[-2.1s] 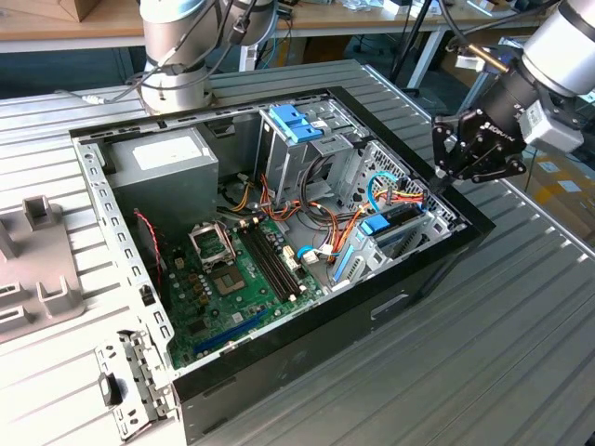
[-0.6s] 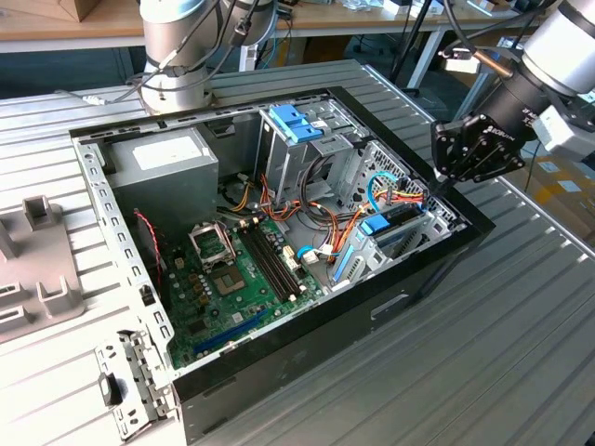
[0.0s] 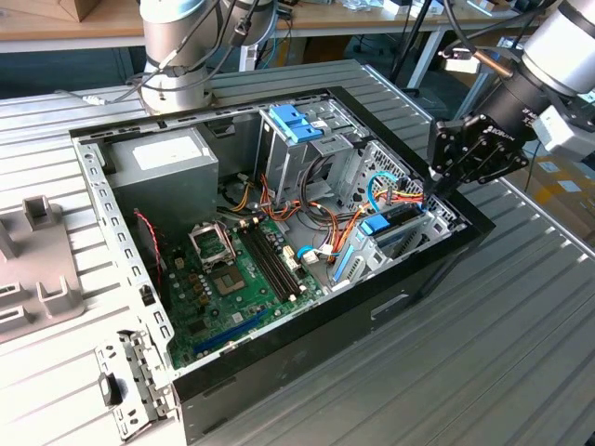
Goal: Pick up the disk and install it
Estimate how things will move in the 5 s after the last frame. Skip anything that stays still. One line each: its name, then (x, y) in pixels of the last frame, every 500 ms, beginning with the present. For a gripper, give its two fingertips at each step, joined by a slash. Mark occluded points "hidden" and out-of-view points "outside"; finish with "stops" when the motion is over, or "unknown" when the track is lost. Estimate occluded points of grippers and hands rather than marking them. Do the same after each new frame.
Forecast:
gripper: (429, 186)/(442, 190) (428, 187)/(441, 190) (423, 189)/(436, 192) (420, 191)/(433, 195) (418, 191)/(431, 194) (419, 191)/(432, 194) (421, 190)/(434, 193) (424, 189)/(437, 192) (424, 189)/(437, 192) (418, 193)/(431, 195) (418, 196)/(431, 199)

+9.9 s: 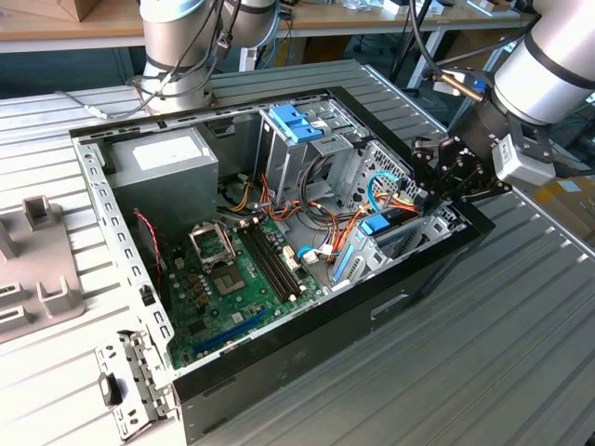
multicolored power cable with black connector: (401, 203) (401, 203) (401, 200) (400, 195) (397, 193) stops
gripper: (422, 202)/(429, 204) (422, 202)/(429, 204) (424, 196)/(430, 198) (423, 192)/(429, 194) (419, 189)/(426, 191) (416, 189)/(423, 192) stops

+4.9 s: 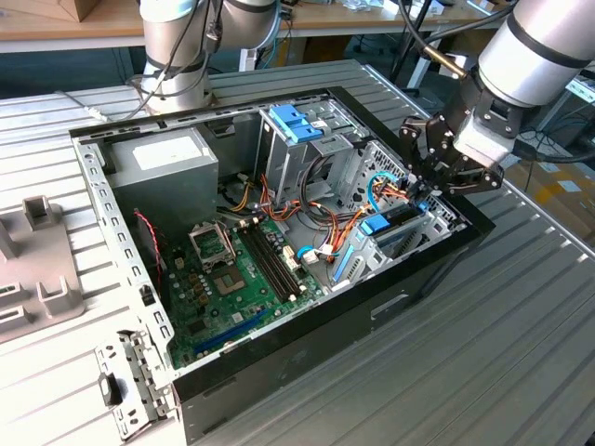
gripper: (415, 191)/(421, 194) (414, 192)/(421, 196) (415, 192)/(421, 197) (417, 193)/(422, 197) (418, 193)/(423, 198) (419, 194)/(424, 199) (420, 195)/(425, 200) (421, 195)/(425, 201) (417, 197)/(421, 202) (408, 194)/(412, 199) (401, 188)/(405, 193)

